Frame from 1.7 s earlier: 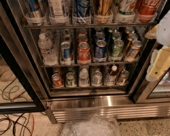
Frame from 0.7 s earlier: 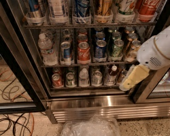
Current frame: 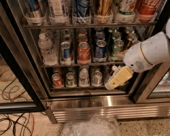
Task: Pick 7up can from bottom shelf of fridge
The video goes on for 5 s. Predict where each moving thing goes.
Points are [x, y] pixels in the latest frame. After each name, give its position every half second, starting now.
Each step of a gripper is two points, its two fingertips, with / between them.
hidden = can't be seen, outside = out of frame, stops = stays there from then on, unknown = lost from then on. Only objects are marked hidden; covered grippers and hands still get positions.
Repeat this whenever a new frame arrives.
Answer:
robot gripper with yellow fingers: [107, 87]/[116, 55] [102, 88]/[113, 58] [88, 95]/[104, 71] [82, 95]/[101, 78] [80, 95]/[99, 81] [78, 101]/[98, 93] [72, 106]/[94, 101] [66, 108]/[90, 104] [66, 107]/[90, 103] [69, 103]/[93, 103] [73, 99]/[96, 103]

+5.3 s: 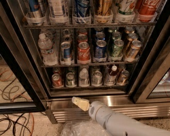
robot gripper with yellow fingers: [73, 99]/[96, 103] [72, 101]/[100, 104] [71, 100]/[101, 102] [71, 99]/[101, 100] [71, 97]/[102, 99] [76, 94]/[105, 98] [80, 91]/[108, 97] [79, 90]/[107, 96] [82, 88]/[106, 95] [87, 87]/[103, 90] [87, 85]/[101, 86]

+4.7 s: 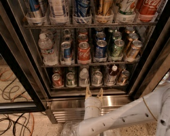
robot gripper with yellow fingers: [88, 86]/[102, 88] [87, 84]/[101, 85] [87, 82]/[101, 83] [88, 80]/[102, 82] [88, 79]/[102, 80] [89, 77]/[103, 78] [90, 76]/[103, 76] [91, 75]/[104, 75] [92, 75]/[105, 76] [92, 75]/[105, 76] [92, 76]/[104, 76]

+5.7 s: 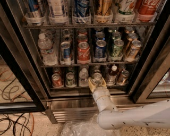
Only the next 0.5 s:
silver-green 7up can: [97, 80] [92, 82]
robot gripper with yellow fingers: [90, 78]/[103, 78] [85, 82]/[98, 81]

